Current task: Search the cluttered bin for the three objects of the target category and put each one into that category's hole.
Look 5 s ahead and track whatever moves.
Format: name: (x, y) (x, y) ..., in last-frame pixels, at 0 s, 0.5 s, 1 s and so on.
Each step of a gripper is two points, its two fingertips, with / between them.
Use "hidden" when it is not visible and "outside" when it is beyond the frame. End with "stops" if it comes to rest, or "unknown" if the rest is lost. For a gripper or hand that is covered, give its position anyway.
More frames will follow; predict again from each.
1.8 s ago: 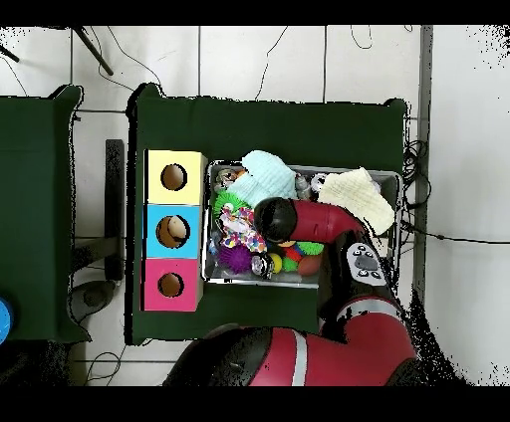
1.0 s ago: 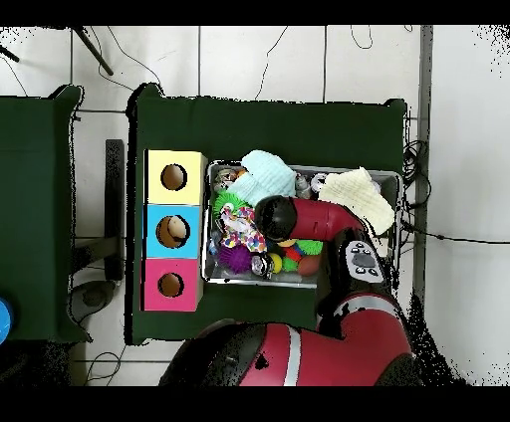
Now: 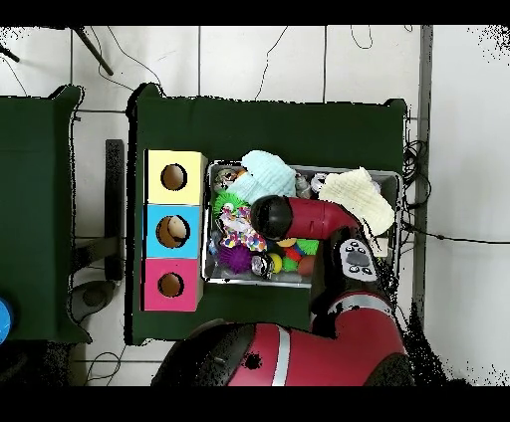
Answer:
gripper: (279, 211)/(279, 211) (279, 211)/(279, 211) (281, 211)/(281, 211) (279, 214)/(279, 214) (280, 217)/(280, 217) (281, 222)/(281, 222) (279, 225)/(279, 225) (278, 227)/(278, 227) (277, 230)/(277, 230) stops

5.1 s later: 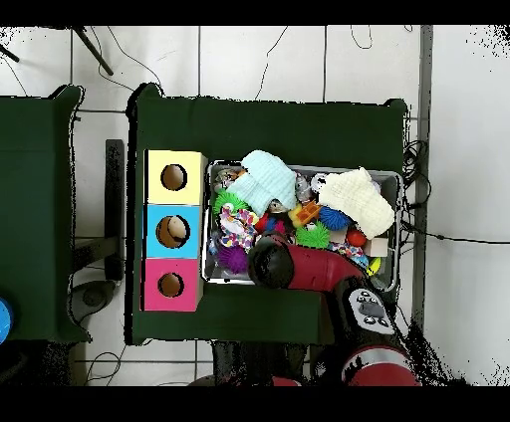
multicolored pom-pom ball: (270, 226) (269, 227) (269, 228) (270, 228) (271, 230) (272, 233) (273, 235) (272, 238) (270, 244) stops
gripper: (276, 235)/(276, 235) (275, 237)/(275, 237) (275, 238)/(275, 238) (276, 238)/(276, 238) (278, 238)/(278, 238) (277, 243)/(277, 243) (278, 245)/(278, 245) (277, 249)/(277, 249) (275, 255)/(275, 255) stops

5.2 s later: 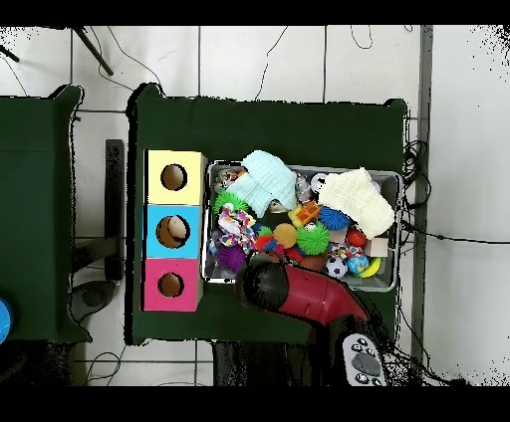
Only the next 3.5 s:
multicolored pom-pom ball: (267, 247) (266, 248) (264, 250) (261, 253) (259, 254) (259, 255) (259, 254) hidden
gripper: (274, 256)/(274, 256) (275, 258)/(275, 258) (272, 260)/(272, 260) (270, 264)/(270, 264) (270, 266)/(270, 266) (270, 265)/(270, 265) (271, 260)/(271, 260) (275, 249)/(275, 249)

